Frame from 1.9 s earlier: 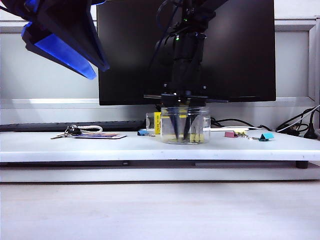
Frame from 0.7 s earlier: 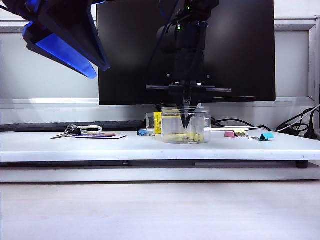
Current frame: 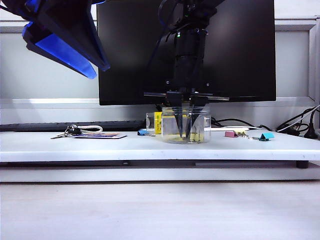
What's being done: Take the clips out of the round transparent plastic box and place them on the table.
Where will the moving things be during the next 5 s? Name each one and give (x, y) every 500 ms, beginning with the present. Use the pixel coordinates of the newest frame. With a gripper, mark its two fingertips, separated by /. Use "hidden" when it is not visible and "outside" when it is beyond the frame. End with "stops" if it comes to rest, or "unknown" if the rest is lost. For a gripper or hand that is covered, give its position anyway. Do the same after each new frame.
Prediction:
robot's right gripper: (182, 138)/(186, 138) (177, 139)/(186, 140) (175, 141)/(184, 141) (179, 142)/(179, 142) (180, 141)/(180, 141) (188, 131)/(189, 131) (190, 129)/(194, 128) (191, 129)/(198, 128) (188, 129)/(196, 129) (185, 130)/(194, 129) (187, 125)/(196, 124)

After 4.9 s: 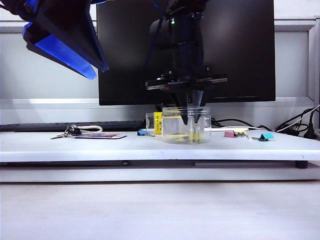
round transparent plastic box: (186, 125) (186, 125) (201, 126) (214, 126) (214, 126) (221, 126) (227, 126) stops
yellow binder clip: (197, 136) (197, 136) (207, 137) (215, 137) (215, 137) (221, 135) (227, 133) (228, 133) (220, 109) (230, 93) (246, 106)
yellow binder clip: (193, 136) (193, 136) (203, 136) (211, 136) (211, 136) (215, 137) (219, 137) stops
robot's left gripper: (95, 77)/(106, 70) (94, 78)/(105, 71) (99, 75)/(109, 67) (102, 73)/(112, 64) (105, 70)/(115, 61) (105, 70)/(116, 61) (105, 70)/(116, 60) (106, 69)/(116, 60) (110, 65)/(121, 56) stops
robot's right gripper: (187, 125)/(196, 124) (186, 110)/(194, 108) (212, 112)/(219, 110) (212, 117)/(219, 115) (210, 121)/(217, 120) (212, 129)/(220, 128) (215, 132)/(215, 132) (216, 132)/(217, 132) (206, 102)/(207, 102) (218, 86)/(218, 86) (244, 91)/(245, 91)

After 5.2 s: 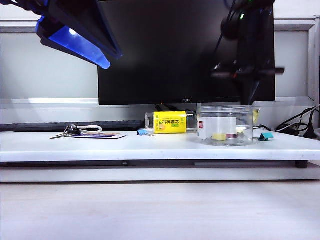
round transparent plastic box: (226, 126) (226, 126) (226, 126) (226, 126) (226, 126) (225, 126) (225, 126) (233, 125) stops
yellow binder clip: (254, 116) (247, 124) (249, 133) stops
yellow binder clip: (219, 137) (219, 137) (219, 137) (219, 137) (219, 137) (219, 137) (219, 137) (228, 137) stops
robot's right gripper: (244, 112)/(245, 112) (238, 120)/(239, 120) (238, 118)/(242, 118) (227, 95)/(231, 95) (220, 102)/(225, 102) (222, 121)/(232, 122) (204, 127)/(228, 131) (220, 135)/(241, 136) (226, 139)/(242, 139) (223, 140)/(238, 140) (224, 141)/(234, 141)

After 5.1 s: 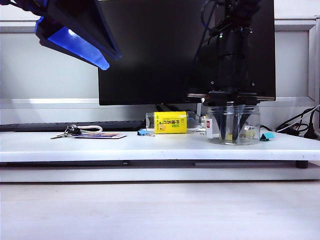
round transparent plastic box: (233, 125) (229, 125) (225, 125) (222, 125) (223, 125) (226, 125) (229, 125) stops
yellow binder clip: (229, 137) (223, 136) (218, 136) (216, 136) (221, 137) (223, 138) (228, 139) (234, 139) (233, 139) (231, 138) (224, 126)
robot's right gripper: (224, 140)/(234, 141) (216, 136)/(234, 137) (210, 134)/(227, 136) (206, 136)/(222, 137) (210, 140)/(222, 140) (213, 140)/(226, 141) (220, 138)/(233, 138) (228, 138)/(239, 138) (228, 139)/(239, 139) (225, 142)/(232, 142) (218, 125)/(224, 126)

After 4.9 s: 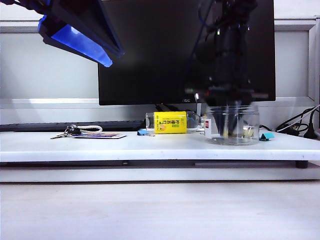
yellow binder clip: (226, 134) (217, 105) (199, 99) (177, 101) (165, 124) (167, 126) (181, 135) stops
robot's left gripper: (111, 64)/(122, 55) (111, 64)/(122, 55) (111, 64)/(122, 55) (111, 64)/(122, 55) (111, 64)/(122, 55) (111, 64)/(122, 55) (110, 65)/(121, 56) (110, 65)/(121, 56) outside outside outside
robot's right gripper: (221, 135)/(228, 135) (212, 104)/(219, 105) (191, 93)/(197, 96) (172, 103)/(177, 106) (159, 123)/(167, 127) (161, 123)/(173, 128) (176, 130)/(187, 133) (173, 126)/(185, 129) (178, 49)/(185, 51) outside outside

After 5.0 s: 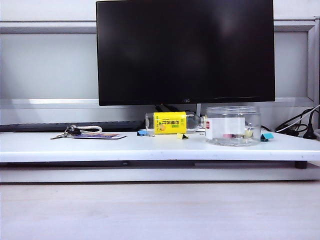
robot's left gripper: outside outside outside outside (4, 27)/(6, 25) (3, 59)/(4, 58) (11, 92)/(12, 91) (5, 135)/(6, 135) (6, 127)/(7, 127) outside outside

